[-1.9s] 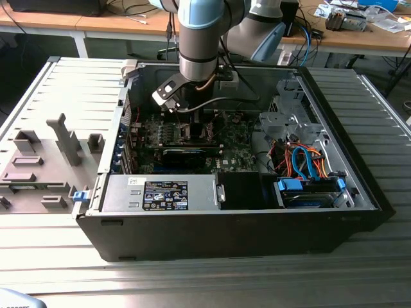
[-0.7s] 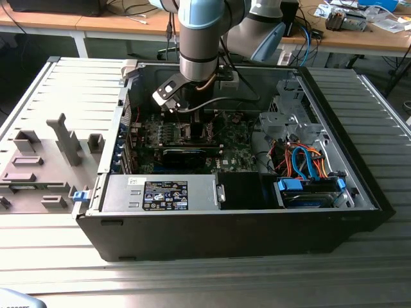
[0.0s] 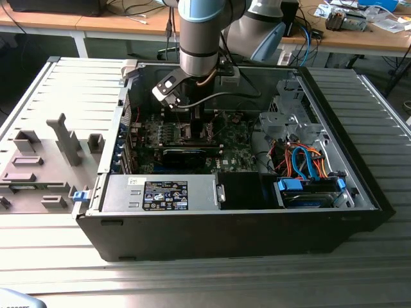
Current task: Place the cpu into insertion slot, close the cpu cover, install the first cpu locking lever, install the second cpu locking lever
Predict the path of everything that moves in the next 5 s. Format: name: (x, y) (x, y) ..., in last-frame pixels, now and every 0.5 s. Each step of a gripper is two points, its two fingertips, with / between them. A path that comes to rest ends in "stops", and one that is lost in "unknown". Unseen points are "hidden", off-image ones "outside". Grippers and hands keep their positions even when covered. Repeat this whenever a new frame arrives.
gripper: (196, 139)/(195, 124) (195, 137)/(195, 129) (195, 135)/(195, 133) (195, 135)/(195, 135) (195, 135)/(195, 135) (195, 134)/(195, 134) (196, 133)/(196, 133) stops

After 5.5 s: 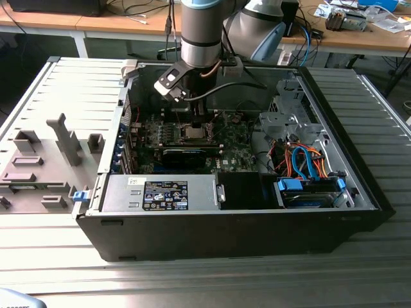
gripper: (196, 128)/(196, 128) (197, 127)/(197, 126) (197, 125)/(197, 125) (197, 123)/(197, 123) (197, 122)/(197, 122) (197, 122)/(197, 121) stops

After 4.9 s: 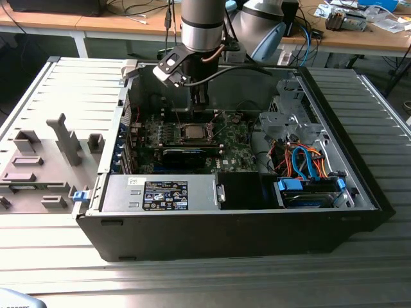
gripper: (197, 119)/(197, 119) (197, 119)/(197, 118) (197, 118)/(197, 118) (197, 118)/(197, 118) (197, 118)/(197, 117) (197, 117)/(197, 117) (197, 115)/(197, 115) (197, 114)/(197, 113) (197, 112)/(197, 111) stops

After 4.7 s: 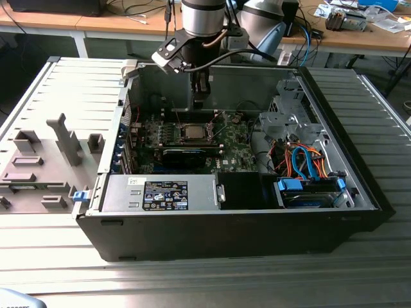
gripper: (198, 110)/(198, 109) (198, 109)/(198, 109) (198, 109)/(198, 109) (199, 109)/(199, 109) (206, 109)/(206, 109) (213, 109)/(213, 109) (215, 109)/(215, 109) (216, 109)/(216, 109) stops

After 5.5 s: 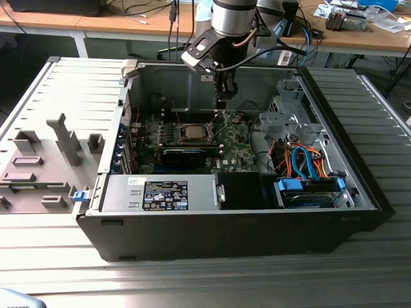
gripper: (220, 109)/(220, 109) (222, 109)/(221, 109) (223, 109)/(223, 109) (225, 109)/(224, 109) (226, 109)/(226, 109) (227, 109)/(227, 109) (229, 110)/(229, 109) (231, 110)/(230, 109) (233, 110)/(233, 109) stops

